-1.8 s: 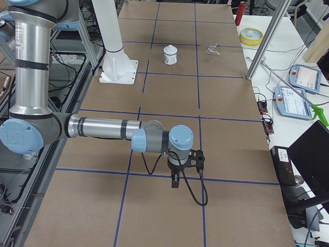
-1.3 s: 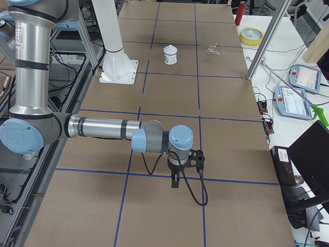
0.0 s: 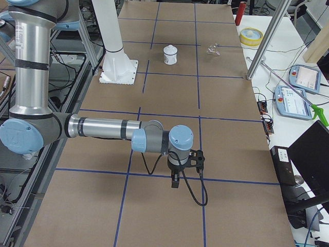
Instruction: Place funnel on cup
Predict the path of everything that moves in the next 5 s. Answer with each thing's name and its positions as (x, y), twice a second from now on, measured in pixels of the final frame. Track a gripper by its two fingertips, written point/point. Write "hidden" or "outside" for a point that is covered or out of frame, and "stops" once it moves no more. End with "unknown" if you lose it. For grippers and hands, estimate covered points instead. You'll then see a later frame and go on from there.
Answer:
white lid with knob: (170, 49) (170, 49) (170, 49) (170, 49) (170, 49) (170, 49) (170, 49) (170, 49) (170, 47) (171, 42) (170, 36)
robot's left gripper: outside (196, 13)/(193, 15) (184, 34)/(183, 37) (171, 45)/(172, 50) (168, 47)/(169, 53) (169, 46)/(171, 52) (169, 46)/(171, 52) (169, 47)/(170, 52) (168, 47)/(169, 49) (169, 38)/(169, 40) (168, 28)/(167, 30)

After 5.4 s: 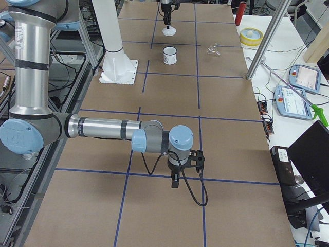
white lid with knob: (169, 31) (170, 38) (171, 43) stops
robot's left gripper: (171, 36)/(170, 38) (171, 41)/(170, 43) (170, 42)/(169, 44) (170, 44)/(169, 45) (171, 43)/(169, 46) (180, 36)/(179, 40) (191, 37)/(197, 37) (202, 48)/(209, 45) (206, 48)/(213, 45) (209, 47)/(216, 45) (213, 48)/(215, 47)

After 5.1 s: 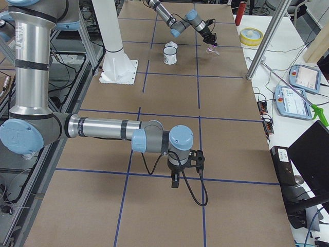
clear glass funnel: (212, 49) (215, 46) (212, 41) (205, 36) (197, 32) (189, 32) (180, 36) (171, 40) (170, 44) (170, 47) (170, 50)
robot's left gripper: (214, 48)/(215, 47) (217, 44)/(218, 43) (214, 40)/(215, 40) (206, 32)/(206, 32) (196, 31)/(197, 31) (184, 34)/(184, 35) (176, 44)/(176, 45) (172, 49)/(173, 50) (172, 52)/(172, 53) (172, 54)/(172, 55) (172, 54)/(172, 56)

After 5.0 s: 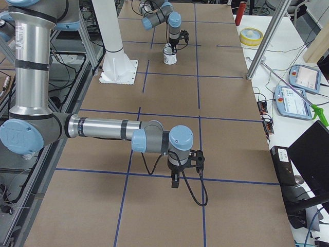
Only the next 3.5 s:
robot's left gripper: (172, 54)/(172, 56) (172, 45)/(173, 53) (182, 24)/(179, 31) (192, 4)/(187, 9) outside/(187, 2) outside/(177, 2) outside/(173, 0) outside

